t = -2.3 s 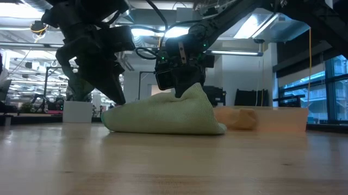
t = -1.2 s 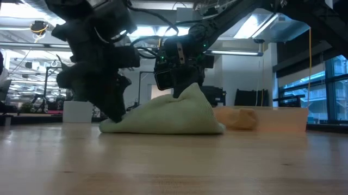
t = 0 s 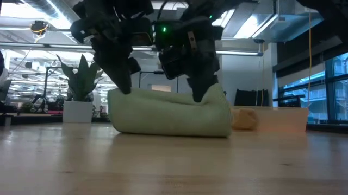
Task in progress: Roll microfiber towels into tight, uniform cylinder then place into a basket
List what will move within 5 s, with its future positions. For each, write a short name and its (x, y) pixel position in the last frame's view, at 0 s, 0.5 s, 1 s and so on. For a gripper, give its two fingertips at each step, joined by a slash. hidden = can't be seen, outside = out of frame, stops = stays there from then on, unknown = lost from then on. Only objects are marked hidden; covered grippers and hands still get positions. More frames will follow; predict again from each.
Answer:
green microfiber towel: (170, 113) (173, 114) (178, 112) (197, 117) (206, 117) (207, 117) (207, 114) (203, 106) (199, 100) (194, 99) (195, 100)
robot's left gripper: (124, 95)/(124, 95) (132, 96)/(132, 96) (129, 91)/(129, 91) (139, 102)/(139, 102) (135, 101)/(135, 101) (137, 95)/(135, 95) (139, 96)/(136, 94) (128, 66)/(125, 63) (139, 72)/(137, 71) (149, 74)/(148, 73) (146, 86)/(145, 83)
robot's right gripper: (203, 102)/(203, 103) (205, 107)/(205, 108) (213, 90)/(213, 91) (219, 108)/(220, 108) (230, 107)/(230, 107) (230, 106)/(230, 107) (229, 103)/(229, 104) (219, 79)/(219, 80) (211, 66)/(211, 66) (209, 63)/(209, 64) (209, 63)/(208, 64)

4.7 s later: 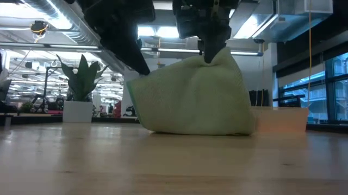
green microfiber towel: (192, 99) (196, 100) (198, 101) (203, 100) (210, 104) (222, 121) (222, 125) (223, 129) (222, 127) (222, 125) (223, 123)
robot's left gripper: (149, 76)/(148, 74) (144, 91)/(143, 89) (142, 99)/(141, 99) (130, 85)/(130, 85) (125, 84)/(125, 84) (142, 91)/(142, 91) (161, 103)/(161, 103) (163, 112)/(163, 112) (163, 112)/(163, 112) (165, 111)/(165, 111) (166, 110)/(166, 110)
robot's right gripper: (209, 63)/(208, 64) (208, 63)/(208, 64) (208, 63)/(208, 64) (220, 56)/(220, 57) (243, 64)/(242, 65) (254, 114)/(254, 116) (249, 130)/(249, 132) (250, 128)/(251, 132) (236, 115)/(240, 128) (211, 49)/(212, 65) (217, 102)/(217, 111)

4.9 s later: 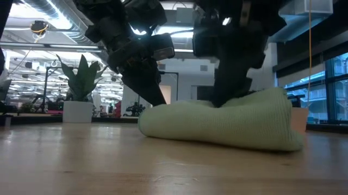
green microfiber towel: (222, 123) (228, 123) (234, 122) (233, 122) (231, 122) (230, 121) (230, 122) (230, 123) (226, 121) stops
robot's left gripper: (166, 110)/(166, 110) (167, 110)/(167, 110) (160, 71)/(160, 71) (166, 59)/(164, 57) (166, 72)/(162, 72) (180, 95)/(175, 96) (182, 106)/(179, 108) (180, 107)/(176, 109) (182, 105)/(177, 108) (185, 104)/(181, 107) (193, 99)/(190, 101)
robot's right gripper: (217, 92)/(216, 104) (233, 123)/(233, 129) (239, 126)/(238, 133) (237, 125)/(237, 132) (233, 119)/(236, 128) (228, 119)/(231, 127) (227, 119)/(231, 127) (228, 118)/(231, 127) (221, 112)/(226, 120) (235, 66)/(235, 78) (261, 83)/(255, 92)

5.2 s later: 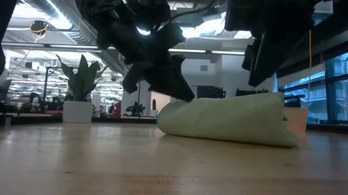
green microfiber towel: (227, 120) (222, 120) (222, 120) (222, 120) (221, 120) (217, 119) (214, 119) (214, 119) (214, 119) (217, 121) (223, 121)
robot's left gripper: (193, 98)/(191, 100) (169, 66)/(167, 66) (134, 62)/(130, 59) (120, 57)/(117, 54) (105, 30)/(102, 26) (107, 23)/(104, 19) (109, 23)/(106, 20) (100, 61)/(95, 59) (93, 96)/(86, 94) (104, 103)/(97, 102) (133, 98)/(127, 99)
robot's right gripper: (260, 75)/(254, 86) (253, 72)/(247, 82) (249, 69)/(244, 77) (246, 53)/(241, 62) (243, 51)/(239, 60) (227, 36)/(225, 46) (239, 29)/(232, 40) (179, 25)/(182, 44) (191, 87)/(196, 96) (205, 106)/(211, 109) (223, 115)/(231, 116)

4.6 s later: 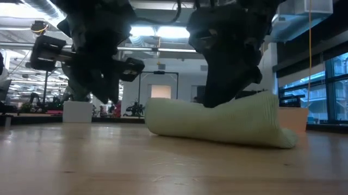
green microfiber towel: (218, 121) (224, 121) (230, 121) (237, 120) stops
robot's left gripper: (114, 102)/(107, 102) (136, 101)/(130, 102) (163, 110)/(157, 112) (184, 116)/(181, 119) (190, 111)/(187, 114) (190, 111)/(187, 113) (181, 76)/(179, 77) (141, 63)/(137, 61) (126, 38)/(122, 36) stops
robot's right gripper: (207, 107)/(214, 110) (228, 116)/(236, 117) (238, 119)/(246, 118) (240, 116)/(248, 116) (208, 59)/(217, 69) (227, 103)/(235, 107) (228, 87)/(235, 92) (232, 74)/(239, 80) (236, 68)/(242, 74) (232, 63)/(238, 71) (232, 63)/(238, 71)

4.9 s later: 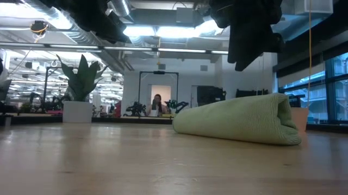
green microfiber towel: (238, 120) (238, 120) (238, 120) (238, 120) (238, 120) (238, 120) (238, 120) (236, 120) (226, 121) stops
robot's right gripper: (232, 63)/(238, 71) (216, 51)/(225, 63) (204, 48)/(227, 73) (210, 62)/(229, 79) (214, 92)/(233, 106) (210, 91)/(231, 104) (215, 94)/(238, 107) (212, 125)/(235, 131) (207, 134)/(225, 134) (210, 142)/(226, 139) (216, 144)/(228, 141)

